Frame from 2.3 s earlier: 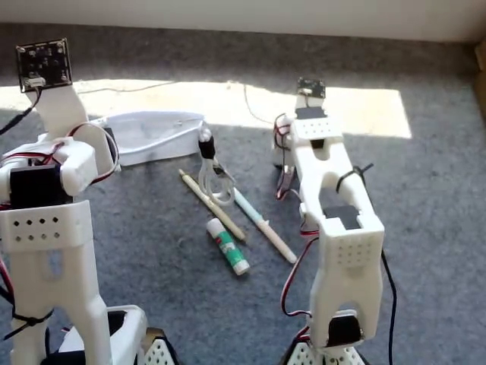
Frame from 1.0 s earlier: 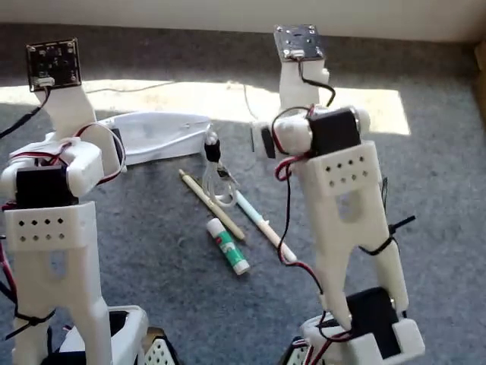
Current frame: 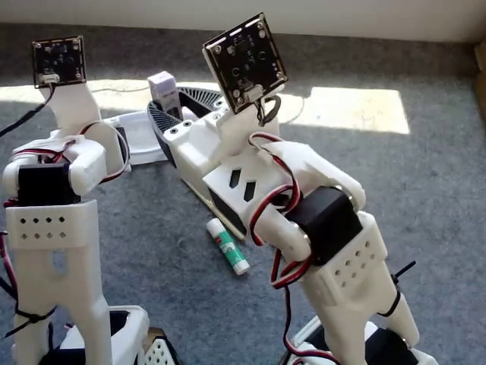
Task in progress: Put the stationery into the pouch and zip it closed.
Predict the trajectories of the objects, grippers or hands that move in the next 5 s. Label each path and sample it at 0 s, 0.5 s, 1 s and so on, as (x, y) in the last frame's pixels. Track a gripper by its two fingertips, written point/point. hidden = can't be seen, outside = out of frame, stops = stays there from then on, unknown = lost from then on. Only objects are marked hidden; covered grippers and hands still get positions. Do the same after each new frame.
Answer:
white mesh zipper pouch: (161, 138) (163, 138) (164, 139) (165, 141) (166, 141) (168, 141) (168, 141) (167, 140) (167, 140) (163, 140) (148, 140)
pale lilac eraser: (166, 97) (160, 112) (159, 120) (158, 129) (158, 136) (165, 142) (166, 145) hidden hidden hidden hidden
left gripper: (111, 141)/(117, 139) (112, 141)/(118, 139) (113, 141)/(119, 139) (113, 141)/(119, 140) (113, 141)/(119, 140) (115, 141)/(121, 140) (115, 141)/(121, 140) (114, 141)/(120, 140) (114, 141)/(120, 140) (111, 141)/(117, 140) (95, 141)/(101, 140)
right gripper: (150, 104)/(173, 90) (144, 107)/(166, 94) (144, 117)/(164, 103) (144, 127)/(162, 113) (144, 136)/(161, 120) (145, 141)/(164, 119) (153, 148)/(166, 135) (155, 144)/(165, 135) (158, 142)/(166, 137) (182, 151)/(189, 147) (234, 176)/(245, 172)

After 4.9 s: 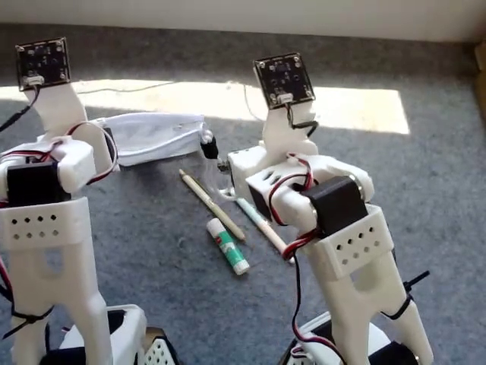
white mesh zipper pouch: (150, 139) (140, 141) (129, 143) (120, 144) (120, 144) (120, 144) (150, 146) (170, 147) (174, 149) stops
pastel blue and pink pen: (262, 224) (262, 224) (262, 224) (262, 224) (262, 224) (258, 227) (274, 221) (276, 205) (257, 174) (235, 144) (201, 120)
left gripper: (97, 141)/(103, 139) (86, 144)/(92, 142) (76, 148)/(82, 146) (67, 151)/(73, 148) (67, 151)/(73, 148) (67, 151)/(73, 148) (97, 148)/(103, 146) (117, 147)/(123, 146) (119, 148)/(125, 146) stops
right gripper: (234, 174)/(244, 170) (234, 184)/(248, 177) (234, 193)/(252, 184) (232, 202)/(254, 191) (235, 208)/(252, 198) (243, 205)/(252, 200) (261, 193)/(271, 189) (264, 173)/(276, 169) (243, 140)/(260, 136) (222, 108)/(243, 103) (193, 87)/(219, 81)

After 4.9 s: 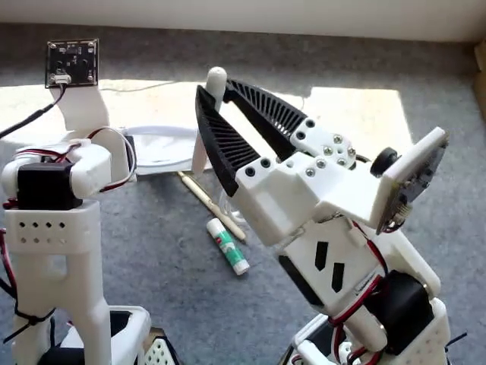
white mesh zipper pouch: (177, 151) (177, 151) (177, 151) (177, 151) (177, 151) (177, 151) (158, 150) (124, 151) (109, 152) (93, 154) (93, 154)
pastel blue and pink pen: (207, 122) (175, 113) (174, 135) (169, 147) (165, 154) hidden hidden hidden hidden hidden hidden
left gripper: (121, 148)/(128, 147) (121, 148)/(128, 147) (121, 148)/(128, 147) (121, 148)/(128, 147) (121, 148)/(128, 147) (121, 148)/(128, 147) (102, 149)/(108, 147) (67, 153)/(73, 151) (53, 157)/(59, 154) (36, 162)/(43, 159) (36, 162)/(43, 159)
right gripper: (200, 87)/(226, 81) (168, 86)/(191, 81) (169, 115)/(189, 109) (167, 135)/(182, 128) (164, 146)/(177, 136) (150, 159)/(168, 141) (183, 159)/(201, 143) (213, 162)/(232, 151) (217, 184)/(239, 175) (217, 217)/(240, 205) (210, 238)/(233, 225)

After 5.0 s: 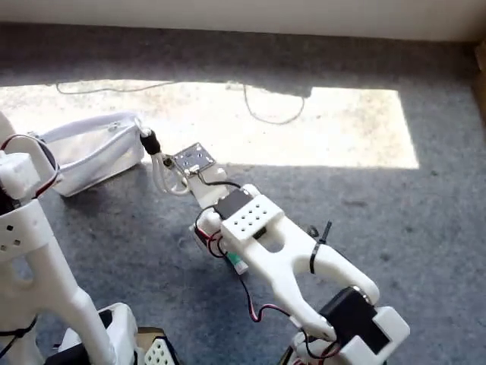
white mesh zipper pouch: (93, 154) (93, 154) (94, 153) (99, 152) (133, 149) (167, 149) (175, 150) stops
green and white glue stick: (228, 246) (226, 247) (226, 245) (229, 230) hidden (254, 177) (236, 149) (214, 113) (188, 127) (177, 130) (170, 132)
left gripper: (36, 162)/(43, 159) (36, 162)/(43, 159) (38, 161)/(44, 158) (44, 159)/(50, 156) (78, 151)/(84, 148) (110, 148)/(116, 146) (119, 148)/(125, 147) stops
right gripper: (210, 238)/(233, 225) (212, 243)/(230, 231) (215, 241)/(229, 232) (217, 225)/(232, 216) (228, 199)/(244, 191) (238, 175)/(257, 169) (219, 137)/(244, 130) (195, 105)/(225, 96) (172, 120)/(202, 110) (162, 124)/(190, 114) (155, 127)/(182, 116)

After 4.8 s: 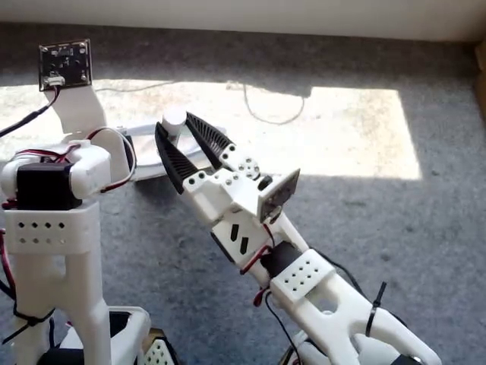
white mesh zipper pouch: (175, 151) (176, 152) (177, 153) (177, 154) (162, 151) (132, 150) (88, 159) (72, 165) (64, 167) stops
green and white glue stick: (173, 128) (166, 138) (162, 146) (157, 156) (147, 158) (125, 156) (74, 166) (60, 172) (53, 175) stops
left gripper: (120, 148)/(126, 147) (121, 149)/(127, 147) (121, 149)/(128, 148) (121, 150)/(128, 148) (107, 151)/(113, 149) (77, 154)/(83, 151) (33, 169)/(39, 165) (18, 178)/(24, 174) (11, 182)/(16, 179) stops
right gripper: (158, 122)/(185, 113) (151, 135)/(177, 122) (146, 144)/(168, 128) (155, 152)/(182, 131) (186, 147)/(219, 128) (217, 140)/(254, 126) (213, 164)/(248, 150) (196, 195)/(227, 177) (192, 201)/(218, 184) (195, 200)/(214, 187) (200, 197)/(210, 189)

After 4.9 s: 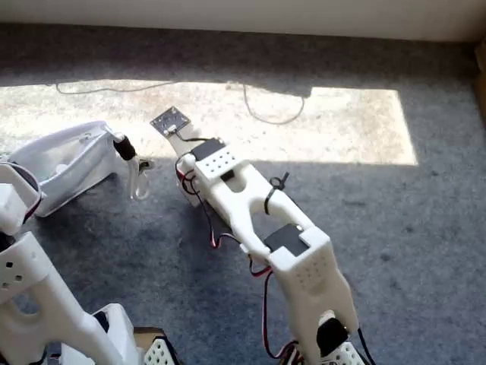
white mesh zipper pouch: (64, 167) (68, 166) (83, 163) (142, 156) (162, 150) (169, 147) stops
green and white glue stick: (53, 175) (57, 173) (70, 170) (122, 162) (144, 155) (153, 150) stops
beige pen: (213, 206) (221, 202) (233, 197) (257, 187) (266, 173) (254, 153) (217, 122) (192, 87) (183, 78) (178, 87) (185, 105)
left gripper: (11, 182)/(16, 179) (15, 180)/(21, 177) (30, 176)/(36, 172) (86, 161)/(92, 159) (106, 149)/(112, 147) (113, 141)/(119, 140) stops
right gripper: (198, 198)/(208, 191) (206, 190)/(216, 182) (217, 178)/(227, 172) (239, 158)/(250, 152) (250, 142)/(262, 136) (239, 122)/(256, 117) (204, 94)/(227, 90) (179, 61)/(205, 56) (173, 54)/(198, 50) (172, 71)/(196, 65) (184, 87)/(205, 83)

